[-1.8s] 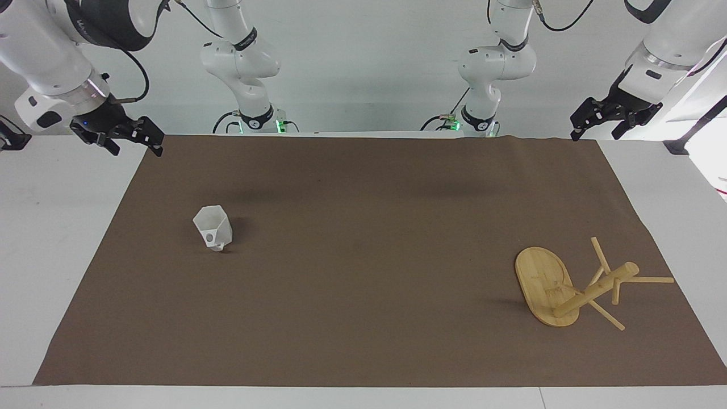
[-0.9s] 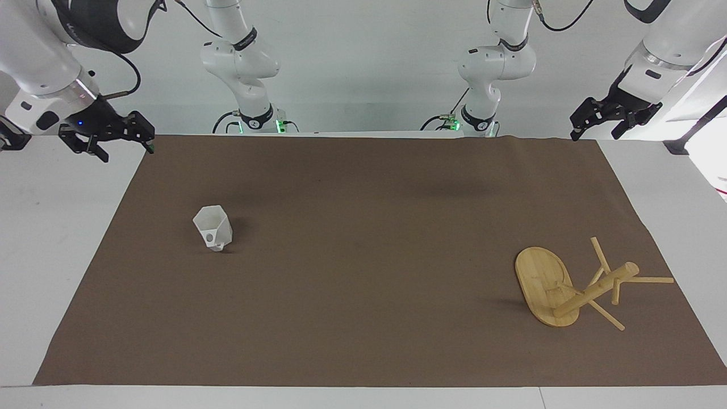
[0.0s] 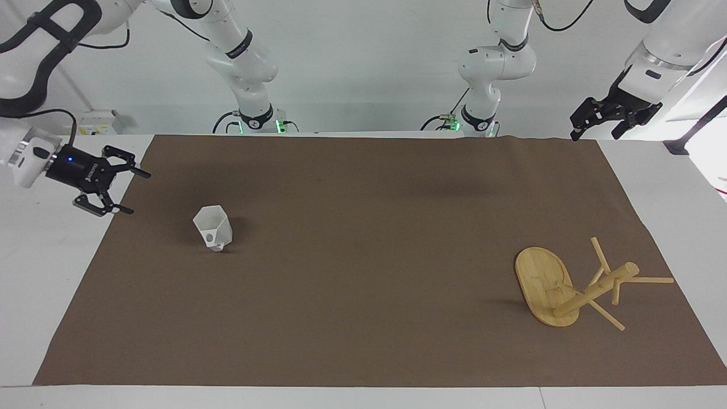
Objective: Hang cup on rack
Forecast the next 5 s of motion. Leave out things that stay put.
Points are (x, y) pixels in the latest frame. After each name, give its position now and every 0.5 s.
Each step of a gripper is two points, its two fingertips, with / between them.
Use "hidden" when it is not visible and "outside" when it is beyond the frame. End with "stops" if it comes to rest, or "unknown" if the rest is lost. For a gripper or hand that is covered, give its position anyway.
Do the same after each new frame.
white faceted cup: (212, 227) (212, 227) (212, 227) (212, 227) (212, 227) (212, 227) (214, 227) (228, 230) (298, 234) (392, 224) (448, 208)
robot's left gripper: (577, 137)/(615, 135) (577, 137)/(615, 135) (577, 137)/(615, 135) (577, 137)/(615, 135) (577, 137)/(615, 135) (577, 135)/(615, 133) (577, 135)/(616, 133) (577, 135)/(616, 133) (577, 135)/(616, 133) (577, 135)/(615, 133) (534, 156)/(572, 153)
robot's right gripper: (134, 212)/(150, 179) (157, 228)/(163, 198) (183, 239)/(187, 212) (202, 247)/(204, 219) (204, 244)/(207, 217) (213, 243)/(215, 217) (223, 242)/(223, 216) (236, 241)/(236, 219) (303, 249)/(302, 223) (404, 248)/(405, 221) (457, 223)/(456, 198)

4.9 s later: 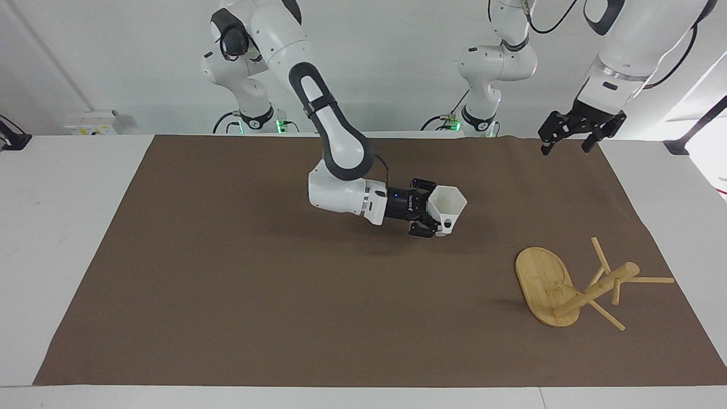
white faceted cup: (446, 209) (453, 204) (456, 203) (457, 204) (457, 207) (457, 209) (454, 212) (459, 213) (501, 240) (502, 242) (510, 253)
robot's left gripper: (547, 151)/(585, 148) (487, 176)/(521, 170) (464, 192)/(496, 186) (465, 196)/(479, 194) (470, 197)/(473, 196) (471, 198)/(473, 198) (468, 202)/(470, 202) (472, 201)/(474, 201) (513, 226)/(514, 225) (514, 227)/(515, 227) (518, 237)/(519, 237)
robot's right gripper: (453, 225)/(453, 200) (461, 220)/(460, 195) (464, 218)/(463, 193) (463, 220)/(462, 196) (464, 221)/(464, 195) (460, 228)/(464, 196) (409, 252)/(412, 219) (328, 260)/(329, 226) (253, 241)/(259, 207) (180, 198)/(205, 167) (160, 156)/(201, 138)

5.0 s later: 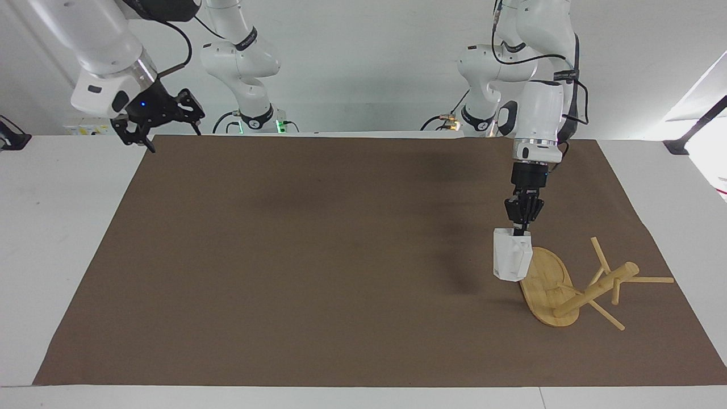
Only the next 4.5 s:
white faceted cup: (511, 254) (528, 274) (537, 285) (540, 286) (547, 285) (554, 292) stops
robot's left gripper: (520, 239)/(521, 238) (533, 256)/(533, 255) (541, 269)/(542, 268) (544, 269)/(544, 269) (548, 268)/(549, 267) (555, 264)/(555, 264) (551, 263)/(554, 259) (554, 233)/(562, 224) (564, 194)/(587, 182) (576, 169)/(610, 161)
robot's right gripper: (155, 149)/(197, 133) (144, 127)/(188, 121) (147, 129)/(191, 126) stops

